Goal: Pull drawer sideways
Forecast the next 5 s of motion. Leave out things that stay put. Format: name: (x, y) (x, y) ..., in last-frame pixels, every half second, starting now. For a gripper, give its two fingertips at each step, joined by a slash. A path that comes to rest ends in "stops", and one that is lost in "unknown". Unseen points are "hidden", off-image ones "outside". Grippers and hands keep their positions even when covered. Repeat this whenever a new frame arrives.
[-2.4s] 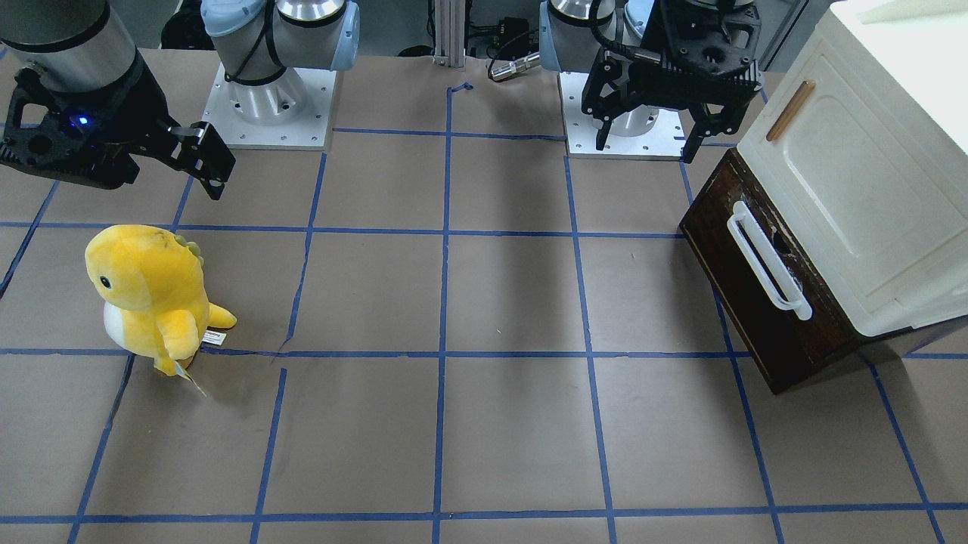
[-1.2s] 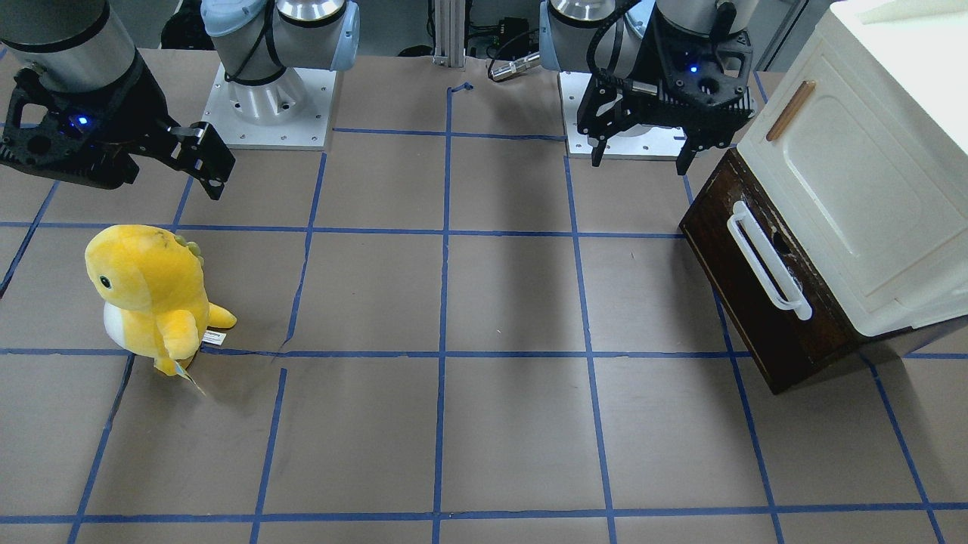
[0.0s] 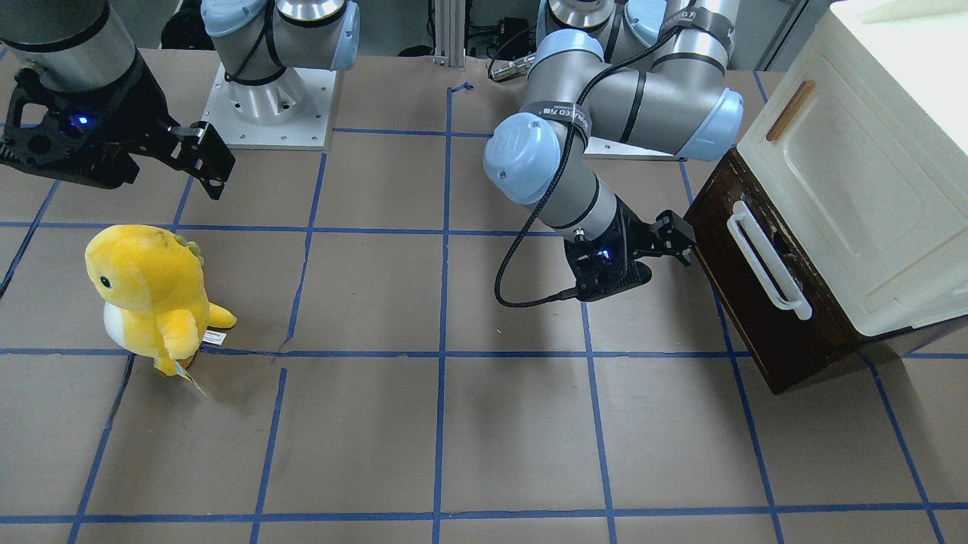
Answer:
right gripper: (675, 239)/(691, 260) (700, 241)/(714, 258) (722, 243)/(735, 258) (739, 245)/(752, 259) (755, 247)/(769, 261) (761, 247)/(775, 259) (763, 245)/(777, 257) (765, 246)/(778, 259) (768, 249)/(778, 262) (770, 252)/(779, 265) (773, 260)/(780, 272)

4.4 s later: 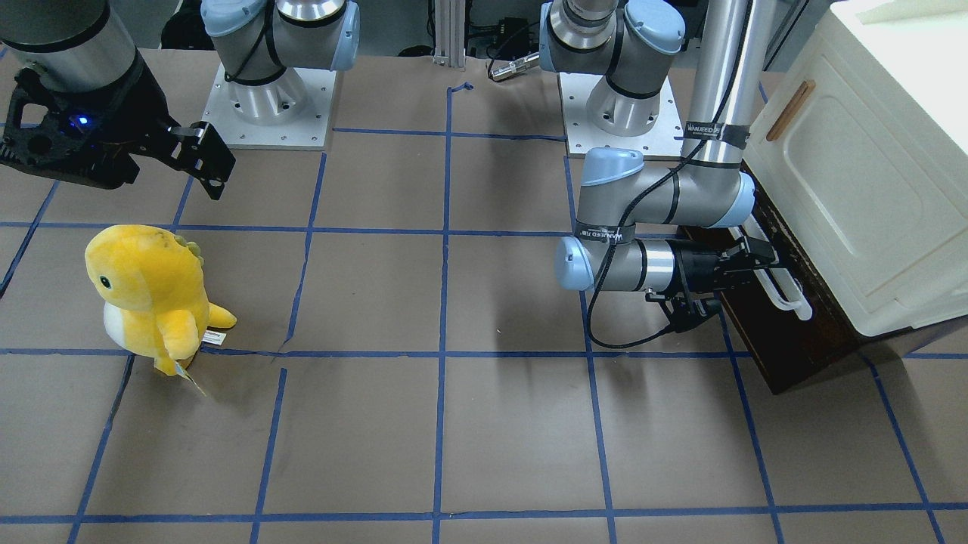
dark brown drawer with white handle: (826, 254) (826, 254) (826, 254) (826, 254) (826, 254) (820, 256) (812, 259) (794, 264) (776, 268) (760, 272) (757, 273)
right gripper: (770, 251)/(779, 264) (773, 259)/(780, 271) (772, 261)/(779, 273) (770, 263)/(778, 274) (769, 264)/(776, 275) (762, 268)/(770, 279) (753, 273)/(760, 283) (734, 277)/(741, 287) (715, 281)/(722, 291) (697, 282)/(705, 293) (688, 271)/(698, 284)

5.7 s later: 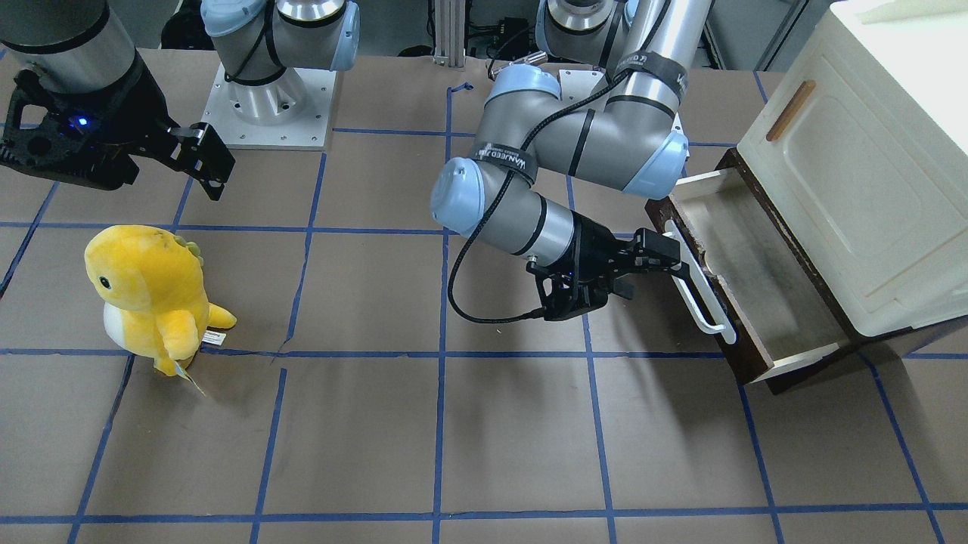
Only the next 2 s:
right gripper: (676, 255)/(688, 272) (647, 223)/(689, 234) (618, 190)/(689, 195) (610, 170)/(696, 173) (617, 165)/(703, 169)

